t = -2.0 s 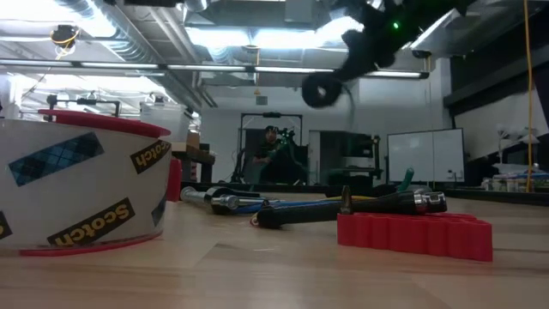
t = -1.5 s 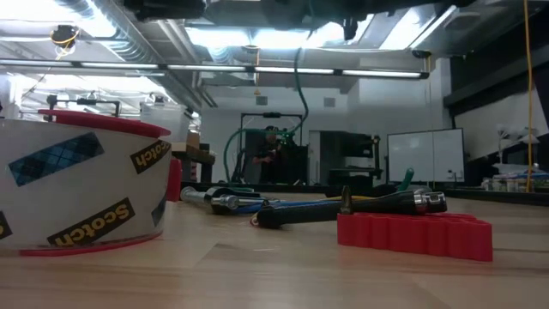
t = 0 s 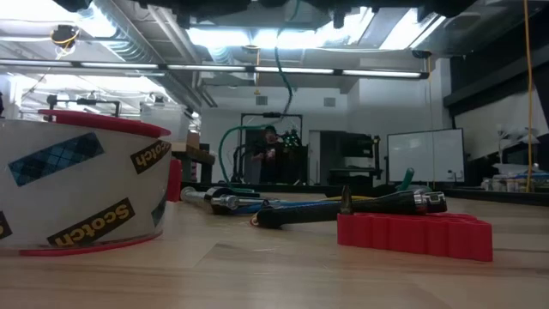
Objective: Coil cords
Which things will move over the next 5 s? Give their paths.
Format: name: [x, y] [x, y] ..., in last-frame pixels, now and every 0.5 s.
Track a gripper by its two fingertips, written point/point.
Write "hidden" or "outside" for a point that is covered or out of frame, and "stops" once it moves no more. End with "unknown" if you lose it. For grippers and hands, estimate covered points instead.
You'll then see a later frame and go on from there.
black round spool: [267, 1] hidden hidden hidden hidden [288, 47] [282, 41] [278, 9] [279, 0] stops
green cord: [264, 122] [251, 108] [253, 108] [253, 107] [267, 122] [285, 140] [285, 143] [266, 130] [260, 122] stops
robot's left gripper: [247, 6]/[251, 1] [262, 22]/[267, 16] [276, 26]/[281, 20] [278, 21]/[280, 19] [267, 39]/[267, 39] [240, 39]/[240, 39] [243, 41]/[243, 41] [246, 67]/[253, 59] [268, 71]/[275, 64] [275, 66]/[282, 58] [277, 62]/[279, 60]
robot's right gripper: outside outside outside outside outside [311, 31]/[311, 31] [298, 50]/[298, 50] [296, 3]/[296, 3] outside stops

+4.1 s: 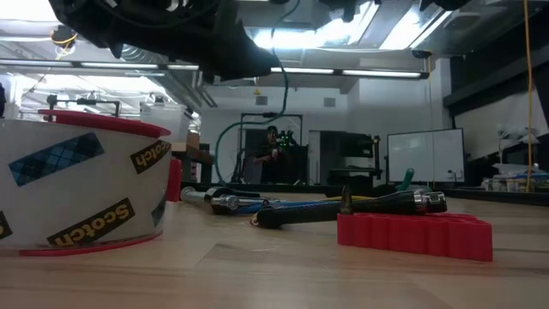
black round spool: [279, 0] [279, 0] [279, 0] [287, 26] [292, 39] [290, 39] [300, 67] [283, 68] [267, 42] [272, 27] [282, 17]
green cord: [260, 121] [260, 121] [259, 120] [240, 131] [241, 139] [242, 141] [245, 132] [251, 120] [255, 117] [250, 124] [252, 119]
robot's left gripper: [271, 72]/[278, 65] [275, 65]/[282, 57] [278, 62]/[279, 61] [259, 83]/[259, 83] [259, 85]/[259, 85] [258, 92]/[258, 92] [262, 84]/[262, 84] [282, 50]/[282, 50] [283, 47]/[283, 47] [273, 69]/[273, 69] [268, 81]/[269, 80]
robot's right gripper: outside outside outside [303, 23]/[303, 23] [310, 47]/[310, 47] [304, 31]/[304, 31] [317, 66]/[317, 66] [298, 69]/[298, 69] [287, 38]/[287, 38] [293, 29]/[293, 29] [302, 10]/[302, 10]

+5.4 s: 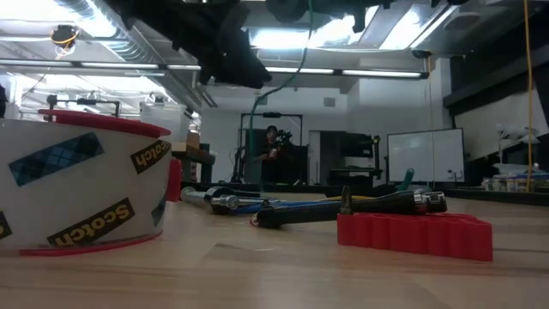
black round spool: [287, 3] [287, 2] [286, 4] [286, 9] [291, 32] [307, 73] [297, 82] [281, 82] [275, 60] [275, 51] [278, 41]
green cord: [264, 96] [262, 94] [261, 96] [262, 101] [258, 117] [247, 128] [256, 134] [266, 144] [250, 132] [246, 127] [259, 136]
robot's left gripper: [262, 87]/[269, 81] [274, 100]/[281, 96] [276, 95]/[280, 93] [275, 100]/[275, 100] [251, 126]/[251, 126] [243, 133]/[243, 133] [263, 102]/[263, 102] [283, 77]/[283, 77] [280, 81]/[280, 81] [270, 92]/[273, 91] [257, 106]/[263, 103]
robot's right gripper: [305, 3]/[305, 3] outside [303, 5]/[303, 5] [303, 6]/[303, 6] [308, 38]/[308, 38] [322, 71]/[322, 71] [324, 107]/[324, 107] [297, 83]/[297, 83] [290, 53]/[290, 53] [292, 50]/[292, 50] [295, 43]/[295, 43]

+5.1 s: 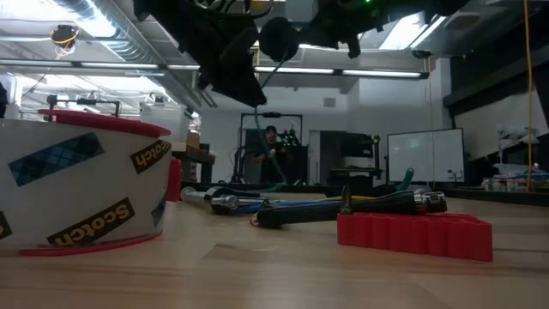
black round spool: [279, 39] [282, 30] [280, 21] [281, 19] [281, 16] [281, 15] hidden hidden hidden hidden hidden
green cord: [262, 137] [272, 130] [278, 129] [278, 127] [291, 121] [309, 115] [306, 113] [303, 110] [302, 106] stops
robot's left gripper: [256, 106]/[262, 103] [259, 103]/[265, 101] [266, 95]/[273, 91] [268, 93]/[273, 90] [269, 94]/[270, 94] [271, 93]/[277, 88] [296, 50]/[302, 42] [305, 33]/[308, 24] [308, 23]/[312, 13] [314, 25]/[319, 15] [326, 26]/[331, 17]
robot's right gripper: [297, 39]/[297, 39] [300, 31]/[300, 31] [299, 24]/[299, 24] [298, 19]/[298, 19] [298, 17]/[298, 17] [299, 15]/[299, 15] outside outside outside outside outside

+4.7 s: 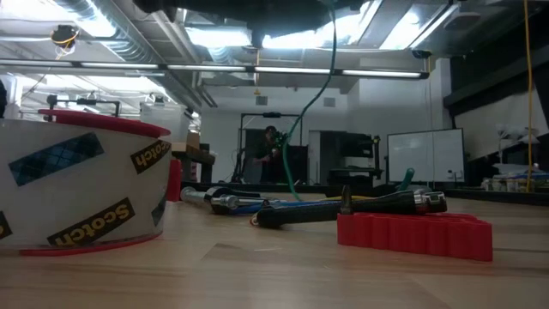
black round spool: hidden hidden hidden hidden hidden hidden hidden [303, 33] [291, 75] [272, 58] [265, 38]
green cord: [307, 106] [306, 105] [301, 104] [300, 105] [297, 104] [277, 113] [254, 124] [235, 133] [232, 132] [243, 129] [250, 124]
robot's left gripper: [320, 22]/[325, 12] [327, 23]/[332, 14] [327, 20]/[333, 10] [328, 15]/[334, 4] [328, 15]/[334, 5] [330, 13]/[331, 12] [298, 65]/[298, 65] [261, 82]/[261, 82] [273, 65]/[273, 65] [282, 50]/[282, 50] [282, 48]/[283, 47]
robot's right gripper: outside outside outside outside outside outside outside [320, 38]/[320, 38] [308, 80]/[308, 80] [286, 57]/[286, 57] [285, 36]/[285, 36]

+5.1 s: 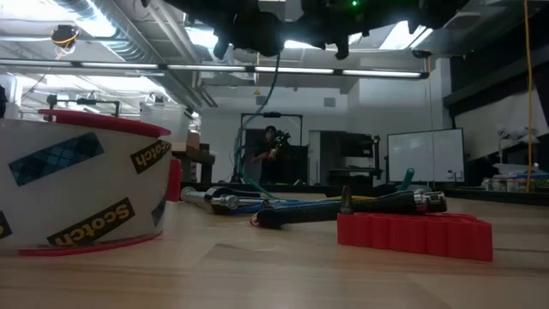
black round spool: [264, 34] [275, 16] [284, 1] hidden hidden hidden hidden hidden hidden hidden [311, 29]
green cord: [250, 123] [294, 112] [329, 102] [333, 98] [337, 94] [346, 89] [357, 82] [353, 80] [346, 81] [316, 94] [276, 113]
robot's left gripper: [282, 49]/[283, 48] [269, 71]/[274, 64] [279, 73]/[284, 66] [333, 50]/[338, 41] [358, 60]/[362, 49] [357, 28]/[361, 21] [352, 17]/[357, 11] [349, 25]/[353, 20] [351, 24]/[352, 24] [341, 84]/[341, 84] [284, 109]/[284, 109]
robot's right gripper: [286, 34]/[286, 34] [289, 20]/[289, 20] outside outside outside outside outside outside outside outside [326, 31]/[326, 31]

